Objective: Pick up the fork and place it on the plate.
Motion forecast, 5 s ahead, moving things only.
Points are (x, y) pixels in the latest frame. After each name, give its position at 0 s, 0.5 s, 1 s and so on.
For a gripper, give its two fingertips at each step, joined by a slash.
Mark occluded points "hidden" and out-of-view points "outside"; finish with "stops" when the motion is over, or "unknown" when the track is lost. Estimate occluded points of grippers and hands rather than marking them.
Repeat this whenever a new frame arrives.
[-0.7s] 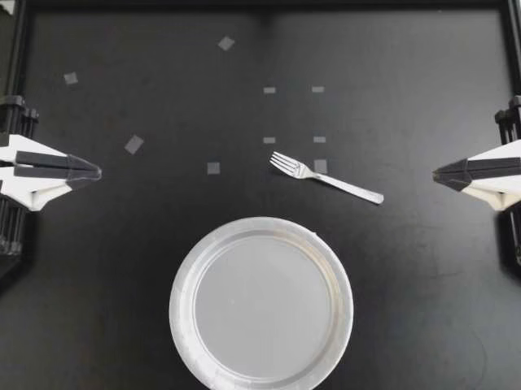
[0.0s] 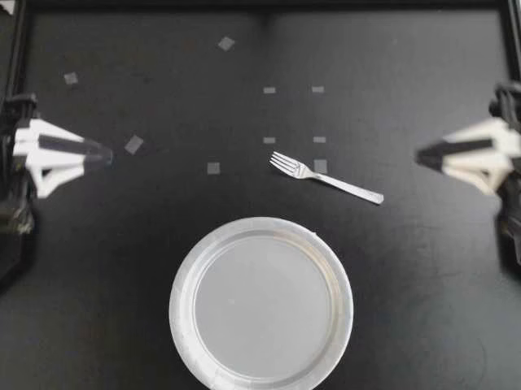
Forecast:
silver fork: (325, 178) (325, 178) (325, 178) (325, 178) (322, 174) (316, 168) (311, 162) (286, 132) (255, 96) (236, 112) (216, 128)
left gripper: (112, 154)/(112, 159) (116, 157)/(116, 162) (121, 160)/(119, 166) (122, 171)/(121, 176) (122, 176)/(121, 181) (122, 177)/(121, 183) (121, 178)/(121, 185) (134, 147)/(135, 173) (149, 107)/(154, 157) (173, 128)/(176, 162) (197, 148)/(199, 167)
right gripper: (415, 154)/(416, 160) (377, 160)/(372, 175) (338, 167)/(328, 190) (331, 171)/(324, 185) (325, 169)/(319, 180) (319, 164)/(314, 173) (312, 159)/(309, 166) (282, 131)/(281, 140) (247, 97)/(247, 109) (228, 112)/(228, 123) (209, 128)/(209, 137)

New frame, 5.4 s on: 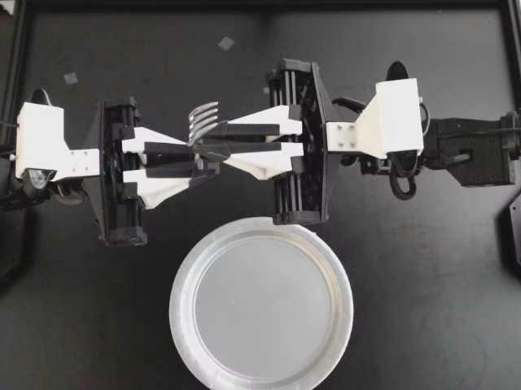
silver fork: (201, 141) (181, 172) (161, 204) (141, 254) (152, 260) (162, 292) (159, 287) (157, 281) stops
left gripper: (217, 164)/(217, 171) (178, 190)/(176, 202) (140, 216)/(135, 233) (83, 262)/(81, 273) (96, 262)/(92, 273) (109, 286)/(107, 294) (110, 282)/(108, 290) (110, 278)/(109, 285) (111, 272)/(109, 287) (120, 258)/(115, 296) (159, 237)/(153, 279)
right gripper: (194, 141)/(195, 149) (234, 124)/(230, 149) (274, 107)/(266, 149) (283, 106)/(277, 149) (287, 106)/(280, 146) (294, 106)/(287, 145) (295, 107)/(288, 146) (296, 108)/(289, 147) (296, 108)/(290, 147) (296, 108)/(290, 147) (301, 109)/(297, 151)

